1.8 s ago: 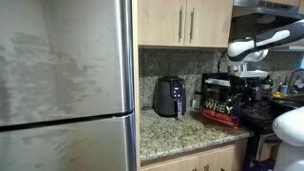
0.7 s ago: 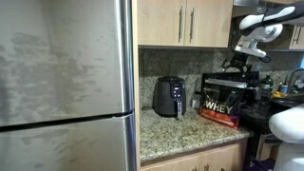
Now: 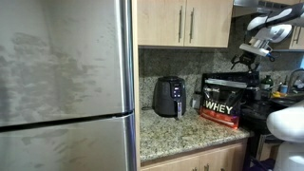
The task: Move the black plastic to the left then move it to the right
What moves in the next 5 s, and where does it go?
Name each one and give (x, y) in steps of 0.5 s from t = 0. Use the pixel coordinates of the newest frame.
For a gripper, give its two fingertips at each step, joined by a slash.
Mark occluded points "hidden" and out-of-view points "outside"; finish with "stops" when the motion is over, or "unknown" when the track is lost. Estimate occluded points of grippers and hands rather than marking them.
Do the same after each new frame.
gripper: (246, 76)/(233, 70) (248, 80)/(236, 74) (243, 82)/(233, 78) (244, 83)/(235, 80) (241, 83)/(236, 80) (236, 86)/(232, 83) (231, 92)/(229, 89) (230, 92)/(229, 91) (229, 92)/(229, 92) (229, 89)/(228, 89) (231, 79)/(230, 79)

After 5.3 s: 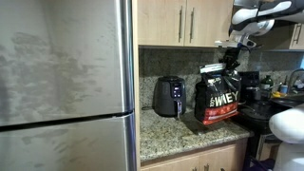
black whey protein bag: (218, 95) (217, 105) (192, 108) (179, 115) (173, 117) (166, 116) (161, 115) stops
gripper: (224, 75)/(223, 75) (224, 84)/(223, 84) (192, 90)/(192, 90) (187, 97)/(187, 97) (167, 97)/(167, 97) (163, 96)/(163, 96) (173, 84)/(169, 80) (190, 74)/(183, 68) (189, 75)/(182, 69) (179, 82)/(172, 76) (170, 84)/(164, 78)

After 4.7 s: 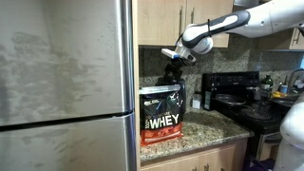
black whey protein bag: (161, 115) (161, 115) (161, 115) (161, 115) (161, 115) (161, 114) (177, 103) (192, 93) (201, 94) (209, 95) (210, 98)
gripper: (171, 84)/(165, 78) (168, 89)/(162, 83) (162, 98)/(156, 93) (158, 97)/(155, 94) (157, 97)/(157, 97) (160, 96)/(160, 96) (176, 85)/(176, 85) (191, 76)/(191, 76) (194, 83)/(194, 83) (209, 79)/(209, 79) (209, 87)/(209, 87)

